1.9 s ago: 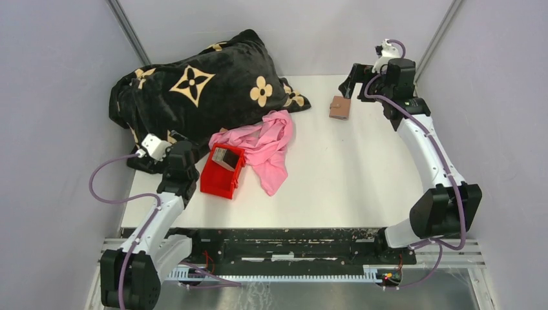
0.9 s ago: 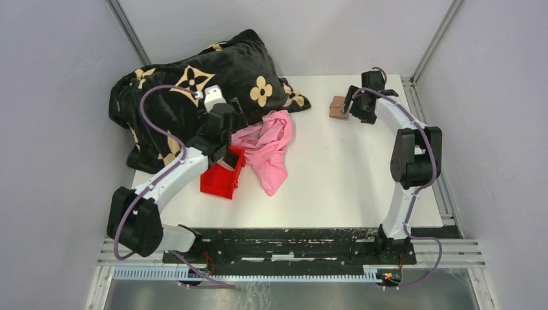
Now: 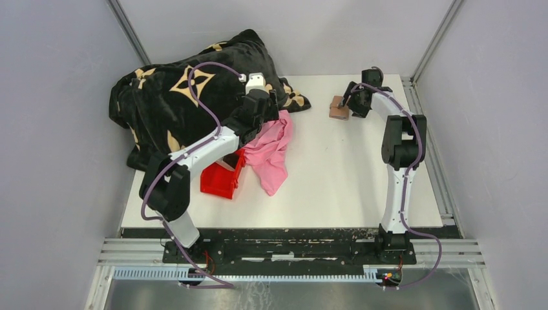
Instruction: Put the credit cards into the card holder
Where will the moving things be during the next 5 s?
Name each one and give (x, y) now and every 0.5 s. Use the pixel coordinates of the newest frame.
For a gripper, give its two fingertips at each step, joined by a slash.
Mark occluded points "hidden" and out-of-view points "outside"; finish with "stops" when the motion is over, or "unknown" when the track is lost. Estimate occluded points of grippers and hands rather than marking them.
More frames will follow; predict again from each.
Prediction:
brown card holder: (340, 107) (338, 110) (325, 128) (312, 146) (304, 158) (304, 158) (301, 159) (298, 163) stops
robot's left gripper: (254, 109)/(274, 107) (257, 109)/(277, 108) (269, 114)/(289, 115) (285, 133)/(302, 135) (292, 157)/(309, 161) (289, 159)/(306, 162) (288, 149)/(307, 151) (282, 151)/(300, 152) (283, 155)/(301, 156) (284, 158)/(299, 160) (287, 160)/(298, 161)
robot's right gripper: (340, 107)/(353, 114) (343, 114)/(345, 115) (333, 125)/(333, 125) (313, 147)/(313, 147) (309, 153)/(309, 153) (308, 151)/(308, 151) (306, 155)/(306, 155) (304, 159)/(304, 159) stops

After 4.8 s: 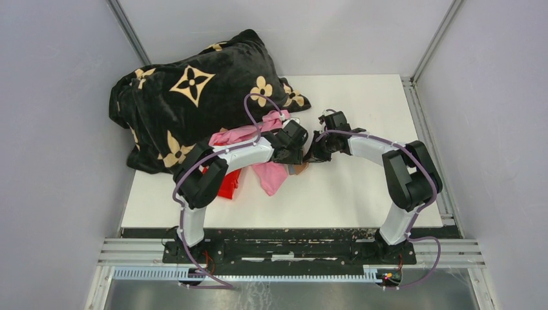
brown card holder: (298, 164) (297, 162) (297, 160) (299, 158) (303, 157) (306, 156) (306, 158) (306, 161) (309, 165) (309, 169) (308, 170)
robot's left gripper: (285, 160)/(298, 161) (289, 159)/(295, 159) (288, 157)/(288, 157) (278, 155)/(278, 155) (280, 158)/(280, 158) (285, 158)/(285, 158) (289, 153)/(289, 153) (288, 163)/(288, 163) (297, 174)/(297, 174) (308, 183)/(308, 183) (309, 181)/(319, 183)
robot's right gripper: (304, 160)/(304, 160) (303, 158)/(303, 158) (302, 158)/(302, 158) (303, 158)/(303, 158) (310, 154)/(315, 156) (315, 150)/(324, 153) (313, 152)/(325, 152) (325, 161)/(327, 161) (323, 169)/(323, 169) (322, 162)/(322, 162) (319, 158)/(319, 158)

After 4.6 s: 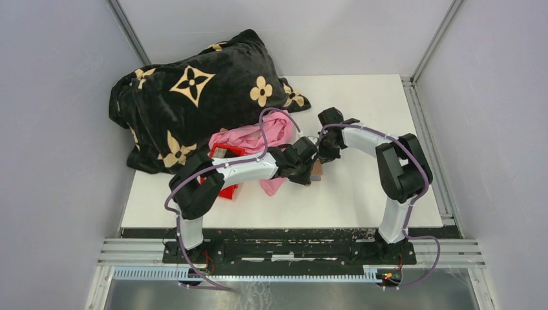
robot's left gripper: (310, 183)/(310, 183) (309, 179)/(319, 182) (295, 151)/(308, 152) (287, 162)/(290, 162) (288, 169)/(288, 169) (289, 177)/(289, 177) (293, 183)/(293, 183) (301, 184)/(301, 184) (310, 181)/(310, 181) (312, 182)/(312, 182) (289, 152)/(296, 151)
robot's right gripper: (322, 161)/(322, 161) (319, 158)/(319, 158) (319, 157)/(319, 157) (324, 156)/(325, 156) (326, 164)/(326, 164) (321, 164)/(321, 164) (315, 156)/(315, 156) (311, 152)/(311, 152) (307, 147)/(307, 147) (304, 140)/(306, 140) (296, 125)/(306, 125)

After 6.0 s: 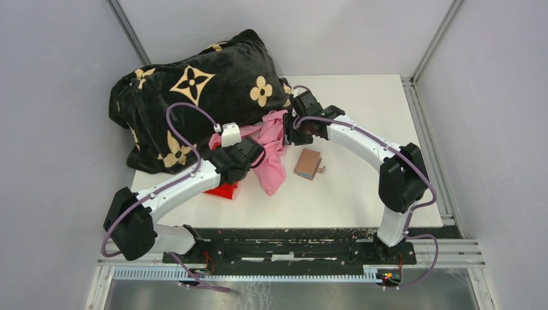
red plastic bin: (223, 171) (223, 174) (223, 177) (223, 178) (226, 178) (229, 177) (236, 176) (253, 174) (272, 173) stops
stack of credit cards: hidden hidden hidden hidden hidden (228, 167) (233, 164) (247, 168) (261, 174) stops
robot's left gripper: (229, 165)/(239, 163) (230, 171)/(240, 168) (235, 172)/(240, 171) (236, 173)/(238, 172) (239, 167)/(241, 167) (240, 162)/(242, 162) (241, 155)/(243, 155) (247, 145)/(249, 144) (255, 142)/(255, 142) (245, 143)/(245, 143) (221, 174)/(227, 170)
robot's right gripper: (284, 143)/(295, 142) (286, 145)/(297, 145) (288, 144)/(300, 143) (291, 144)/(302, 144) (293, 143)/(304, 142) (299, 138)/(310, 138) (299, 138)/(310, 139) (306, 131)/(318, 132) (311, 131)/(322, 133) (300, 139)/(314, 138) (270, 152)/(285, 144)

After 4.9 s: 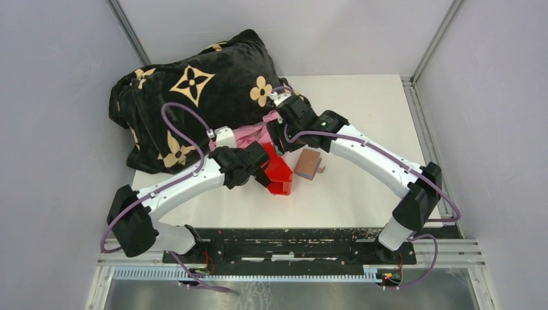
red plastic bin: (273, 170) (274, 172) (274, 172) (274, 172) (281, 169) (281, 163) (281, 156) (295, 141) (310, 128) (321, 123) (321, 125)
stack of credit cards: (262, 176) (262, 176) (263, 176) (264, 176) (270, 165) (270, 157) (270, 150) (285, 135) (300, 122) (312, 116) (312, 118)
robot's left gripper: (225, 169)/(229, 168) (219, 184)/(227, 179) (219, 189)/(225, 182) (220, 190)/(225, 183) (223, 188)/(229, 181) (232, 178)/(239, 172) (239, 167)/(246, 162) (249, 161)/(257, 157) (271, 152)/(279, 151) (287, 150)/(294, 150) (290, 154)/(296, 154)
robot's right gripper: (276, 148)/(291, 141) (259, 162)/(272, 151) (260, 168)/(271, 155) (266, 163)/(275, 150) (280, 150)/(283, 146) (286, 148)/(288, 146) (288, 141)/(291, 139) (301, 132)/(304, 131) (320, 119)/(323, 119) (332, 116)/(335, 116) (330, 117)/(333, 117)

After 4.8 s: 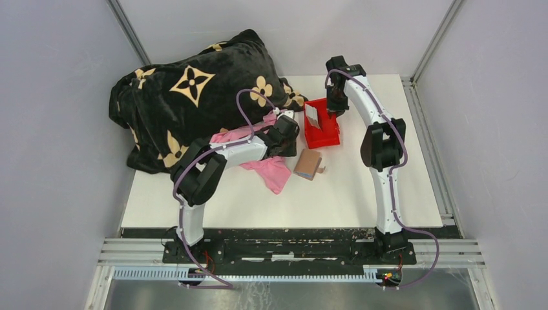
red plastic bin: (322, 123) (318, 129) stops
stack of credit cards: (313, 116) (310, 122) (310, 125) (311, 125) stops
robot's left gripper: (290, 151)/(296, 152) (289, 159)/(295, 159) (291, 174)/(296, 174) (288, 177)/(293, 178) (286, 174)/(292, 174) (280, 161)/(285, 161) (277, 144)/(283, 144) (279, 134)/(285, 133) (280, 130)/(286, 130) stops
robot's right gripper: (331, 117)/(334, 117) (329, 125)/(331, 125) (329, 127)/(332, 127) (326, 124)/(335, 125) (322, 121)/(331, 122) (315, 117)/(324, 117) (312, 116)/(322, 115) (310, 132)/(322, 132) (306, 139)/(320, 139) (307, 137)/(321, 138) (310, 140)/(325, 141)

